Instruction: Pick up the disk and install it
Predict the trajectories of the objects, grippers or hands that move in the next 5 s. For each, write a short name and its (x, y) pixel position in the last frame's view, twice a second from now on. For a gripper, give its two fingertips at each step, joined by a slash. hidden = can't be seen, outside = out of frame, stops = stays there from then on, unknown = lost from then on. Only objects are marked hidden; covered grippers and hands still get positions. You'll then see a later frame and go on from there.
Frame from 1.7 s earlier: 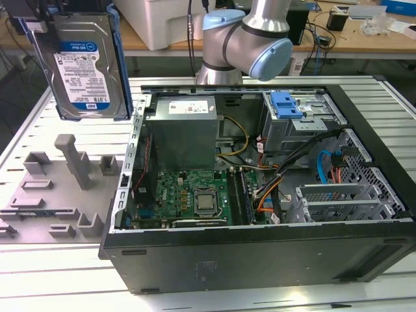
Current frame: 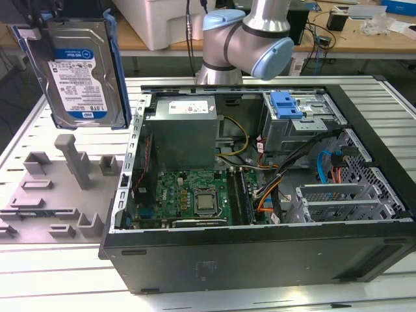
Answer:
hard drive in blue caddy: (77, 75) (74, 81) (71, 88) (68, 94) (66, 98) (68, 99) (70, 99) (71, 100) (73, 100) (98, 100) (123, 100)
gripper: (58, 53)/(49, 60) (54, 58)/(45, 66) (49, 65)/(39, 74) (44, 72)/(34, 82) (41, 77)/(29, 88) (41, 77)/(29, 88) (41, 77)/(29, 88) (41, 77)/(30, 88) (51, 77)/(40, 87) (67, 77)/(58, 87) (84, 76)/(76, 87)

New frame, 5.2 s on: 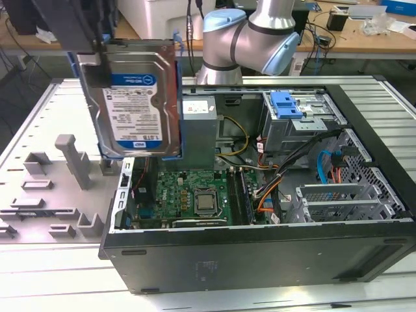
hard drive in blue caddy: (133, 99) (149, 99) (165, 100) (180, 100) (198, 100) (216, 100) (235, 100) (253, 100) (275, 100) (293, 100) (309, 100)
gripper: (106, 76)/(99, 86) (127, 76)/(122, 86) (145, 76)/(142, 85) (162, 76)/(159, 86) (183, 76)/(182, 86) (202, 76)/(203, 85) (218, 75)/(220, 85) (235, 75)/(238, 85) (252, 75)/(256, 85) (273, 75)/(279, 85) (289, 75)/(296, 85)

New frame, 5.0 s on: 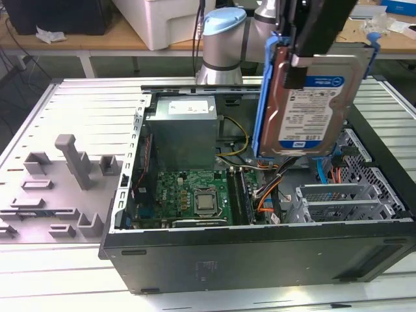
hard drive in blue caddy: (309, 100) (321, 100) (331, 101) (334, 101) (334, 101) (335, 101) (337, 103) (341, 107) (348, 108) (356, 109) (364, 110)
gripper: (289, 75)/(296, 85) (302, 76)/(310, 85) (312, 76)/(321, 85) (313, 76)/(321, 85) (313, 76)/(322, 85) (313, 76)/(322, 85) (315, 77)/(324, 87) (321, 81)/(331, 91) (333, 82)/(344, 92) (343, 83)/(354, 93) (346, 83)/(357, 95)

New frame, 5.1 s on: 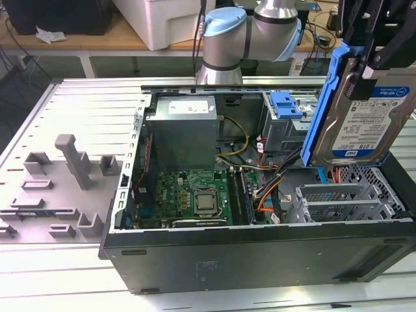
hard drive in blue caddy: (365, 111) (366, 112) (365, 111) (365, 110) (365, 110) (366, 111) (368, 111) (370, 112) (372, 113) stops
gripper: (346, 84)/(358, 95) (347, 84)/(358, 96) (346, 83)/(357, 95) (346, 83)/(357, 95) (346, 83)/(357, 95) (346, 83)/(357, 95) (348, 84)/(359, 97) (353, 84)/(365, 97) (355, 86)/(366, 99) stops

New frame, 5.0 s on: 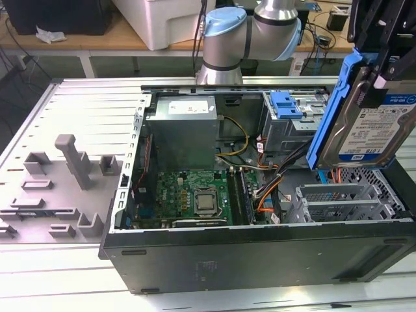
hard drive in blue caddy: (373, 116) (373, 118) (373, 120) (374, 122) (376, 124) (377, 126) (377, 128) (377, 131) (376, 133) stops
gripper: (355, 89)/(367, 102) (355, 90)/(367, 103) (356, 92)/(367, 105) (357, 94)/(369, 108) (360, 96)/(372, 110) (360, 98)/(372, 112) (360, 100)/(371, 115) (360, 103)/(371, 117) (359, 105)/(370, 119) (358, 107)/(369, 122) (358, 108)/(369, 123)

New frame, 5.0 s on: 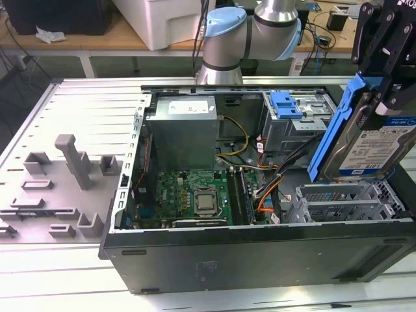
hard drive in blue caddy: (375, 135) (374, 137) (373, 138) (373, 139) (372, 141) (371, 142) stops
gripper: (358, 108)/(369, 123) (357, 110)/(368, 125) (356, 112)/(367, 127) (356, 114)/(366, 129) (355, 116)/(366, 131) (355, 116)/(365, 131) (354, 116)/(365, 131) stops

